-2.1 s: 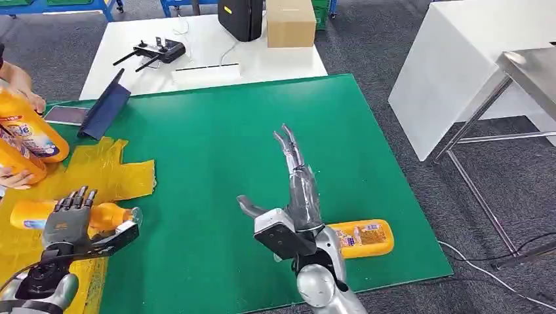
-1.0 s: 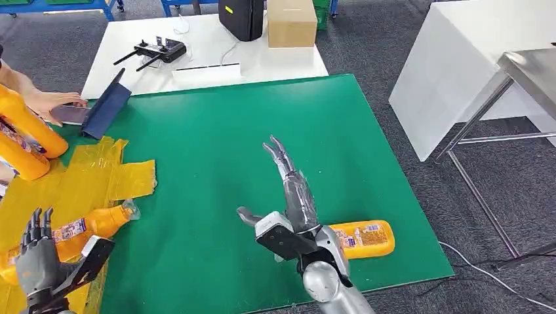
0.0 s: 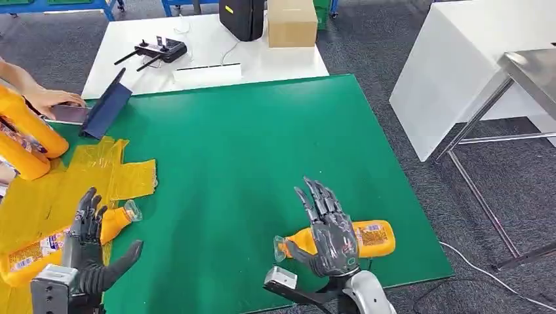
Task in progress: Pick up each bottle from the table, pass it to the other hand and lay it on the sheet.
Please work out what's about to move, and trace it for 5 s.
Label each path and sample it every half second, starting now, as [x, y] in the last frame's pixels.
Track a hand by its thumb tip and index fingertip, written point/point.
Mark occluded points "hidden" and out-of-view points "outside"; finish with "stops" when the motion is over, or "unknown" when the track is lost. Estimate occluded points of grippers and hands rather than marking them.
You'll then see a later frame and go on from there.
orange detergent bottle: [337, 241] [337, 241] [337, 241] [337, 241] [336, 240] [326, 238] [311, 237] [302, 234] stops
left robot hand: [140, 242]/[105, 206] [155, 240]/[125, 204] [171, 238]/[146, 201] [182, 239]/[167, 194] [195, 239]/[181, 194] [198, 237]/[185, 193] [199, 237]/[186, 193] [197, 241]/[184, 198] [193, 250]/[180, 208] [187, 249]/[174, 207] [187, 245]/[174, 203]
right robot hand: [288, 243]/[295, 188] [332, 251]/[330, 198] [377, 259]/[366, 207] [418, 262]/[399, 210] [398, 247]/[386, 198] [377, 236]/[366, 191] [373, 231]/[358, 188] [398, 202]/[391, 153] [430, 163]/[441, 103] [321, 231]/[310, 174] [312, 244]/[294, 192]

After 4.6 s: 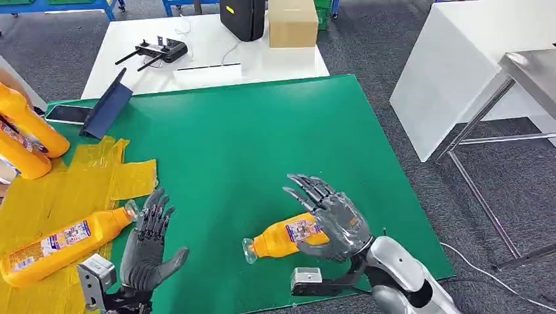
orange detergent bottle: [301, 232] [301, 232] [300, 230] [292, 220] [285, 211] [284, 211] [294, 213] [310, 194] [272, 198] [244, 209] [234, 213]
left robot hand: [186, 249]/[173, 207] [187, 244]/[175, 202] [188, 240]/[177, 199] [187, 240]/[179, 199] [185, 240]/[180, 199] [191, 243]/[184, 203] [212, 249]/[200, 212] [225, 257]/[215, 217] [242, 251]/[240, 205] [247, 245]/[246, 193] [246, 239]/[247, 191]
right robot hand: [299, 245]/[283, 188] [315, 244]/[297, 193] [325, 242]/[304, 197] [307, 235]/[289, 196] [289, 227]/[274, 195] [283, 228]/[272, 194] [286, 234]/[292, 196] [293, 215]/[327, 189] [263, 223]/[289, 191] [240, 234]/[260, 196] [232, 239]/[248, 198]

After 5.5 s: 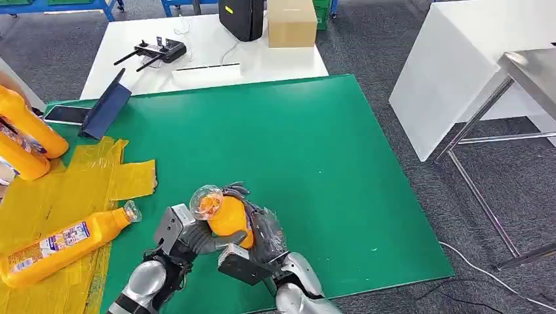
orange detergent bottle: [228, 217] [228, 217] [229, 216] [227, 212] [227, 209] [222, 202] [193, 185] [137, 165] [75, 145] [42, 164] [21, 188]
left robot hand: [245, 233]/[248, 193] [245, 233]/[246, 196] [248, 232]/[248, 196] [245, 225]/[244, 190] [243, 222]/[242, 187] [238, 213]/[234, 180] [206, 203]/[203, 163] [162, 183]/[159, 143] [117, 161]/[112, 121] [83, 175]/[75, 142] [58, 199]/[47, 168]
right robot hand: [226, 244]/[241, 199] [226, 244]/[241, 198] [226, 247]/[244, 192] [221, 248]/[244, 191] [221, 247]/[244, 190] [223, 247]/[243, 188] [230, 240]/[256, 180] [238, 233]/[271, 171] [245, 226]/[285, 163] [235, 225]/[271, 160] [223, 227]/[254, 161]

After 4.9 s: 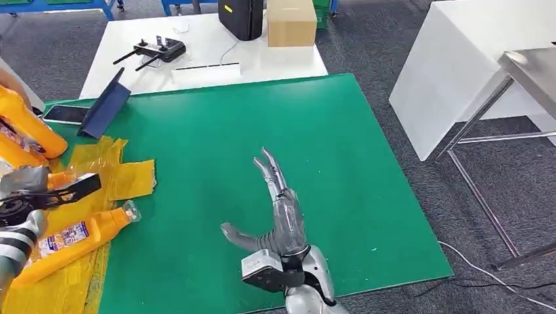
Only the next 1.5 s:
orange detergent bottle: [22, 186] [19, 195] [17, 206] hidden
left robot hand: [57, 194]/[47, 167] [70, 204]/[56, 164] [109, 169]/[90, 129] [123, 149]/[97, 113]
right robot hand: [222, 226]/[254, 159] [231, 232]/[259, 168] [251, 229]/[281, 167] [258, 232]/[289, 170]

